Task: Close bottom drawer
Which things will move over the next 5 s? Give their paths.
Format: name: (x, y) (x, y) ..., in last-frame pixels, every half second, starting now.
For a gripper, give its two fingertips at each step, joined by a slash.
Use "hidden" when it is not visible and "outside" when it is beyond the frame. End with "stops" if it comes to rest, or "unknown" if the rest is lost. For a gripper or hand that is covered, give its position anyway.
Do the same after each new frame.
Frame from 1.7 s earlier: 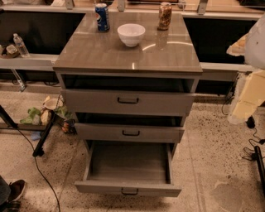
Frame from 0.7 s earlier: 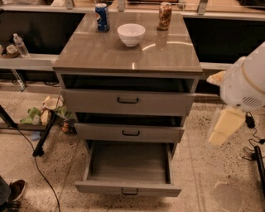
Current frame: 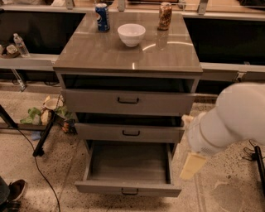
robot gripper with yellow fingers: (183, 118)/(184, 177) (182, 122)/(181, 182) (175, 130)/(172, 186) (168, 140)/(163, 190) (164, 148)/(157, 193) (164, 149)/(157, 192) (164, 151)/(157, 192) (164, 152)/(157, 192) (164, 154)/(158, 193) (164, 159)/(158, 192) (161, 170)/(157, 189)

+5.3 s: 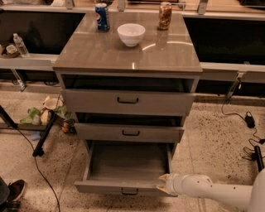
gray bottom drawer with black handle: (129, 169) (129, 169) (129, 169) (129, 167) (129, 164) (130, 159) (130, 154) (130, 152) (130, 151) (130, 149) (131, 148)
robot gripper with yellow fingers: (159, 178)/(157, 187) (156, 187)/(155, 190) (153, 192)/(152, 195) (153, 190)/(152, 193) (153, 185)/(152, 188) (156, 177)/(155, 180) (157, 170)/(157, 173) (155, 164)/(155, 167) (154, 160)/(154, 163) (152, 158)/(152, 160) (150, 155)/(150, 158)

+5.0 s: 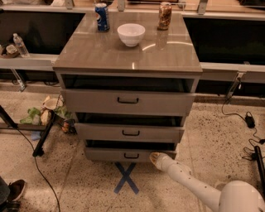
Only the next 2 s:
robot gripper with yellow fingers: (150, 155)/(150, 158) (151, 154)/(151, 157) (154, 157)/(154, 159) (160, 164)/(159, 166) (163, 168)/(163, 171)

